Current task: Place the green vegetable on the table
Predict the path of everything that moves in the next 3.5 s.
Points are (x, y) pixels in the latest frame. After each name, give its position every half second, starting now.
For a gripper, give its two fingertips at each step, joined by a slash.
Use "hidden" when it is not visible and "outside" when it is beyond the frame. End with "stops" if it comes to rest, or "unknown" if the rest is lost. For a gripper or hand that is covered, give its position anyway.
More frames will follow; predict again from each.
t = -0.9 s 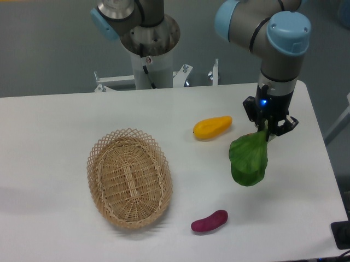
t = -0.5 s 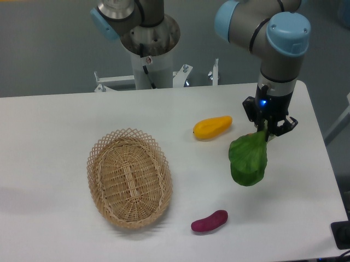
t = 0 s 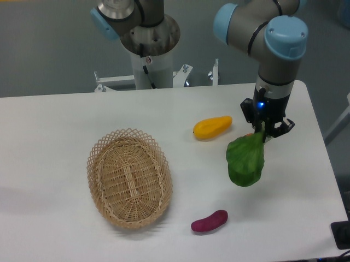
green leafy vegetable: (247, 158) (242, 166) (239, 185) (223, 182) (211, 178) (213, 182) stops
gripper: (260, 141)/(253, 137) (254, 149)/(248, 145) (251, 170)/(245, 167) (236, 168)/(231, 164) (225, 167)/(219, 159) (243, 169)/(222, 150) (277, 166)/(248, 151) (303, 145)/(273, 127)

